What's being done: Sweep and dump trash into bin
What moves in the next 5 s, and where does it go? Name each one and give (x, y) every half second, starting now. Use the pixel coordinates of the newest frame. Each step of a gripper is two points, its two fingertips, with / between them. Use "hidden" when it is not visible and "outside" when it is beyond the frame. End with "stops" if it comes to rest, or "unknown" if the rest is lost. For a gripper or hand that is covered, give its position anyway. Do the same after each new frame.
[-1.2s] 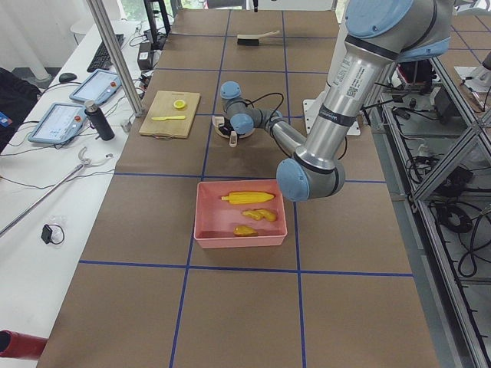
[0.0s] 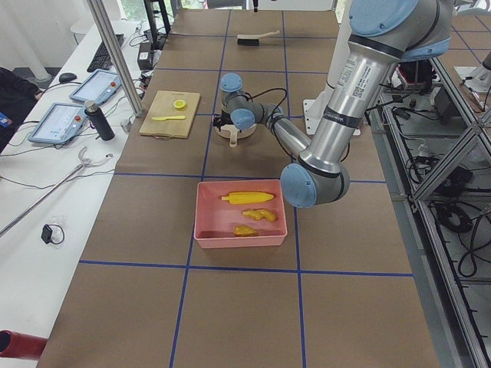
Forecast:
robot's left gripper: (221, 130)/(239, 131) (201, 132)/(221, 134) (182, 148)/(201, 144) (173, 164)/(191, 155) (174, 192)/(190, 176) (211, 242)/(218, 218) (247, 279)/(251, 250) (251, 282)/(254, 253) (244, 277)/(248, 248) (238, 272)/(243, 244) (238, 271)/(242, 243)

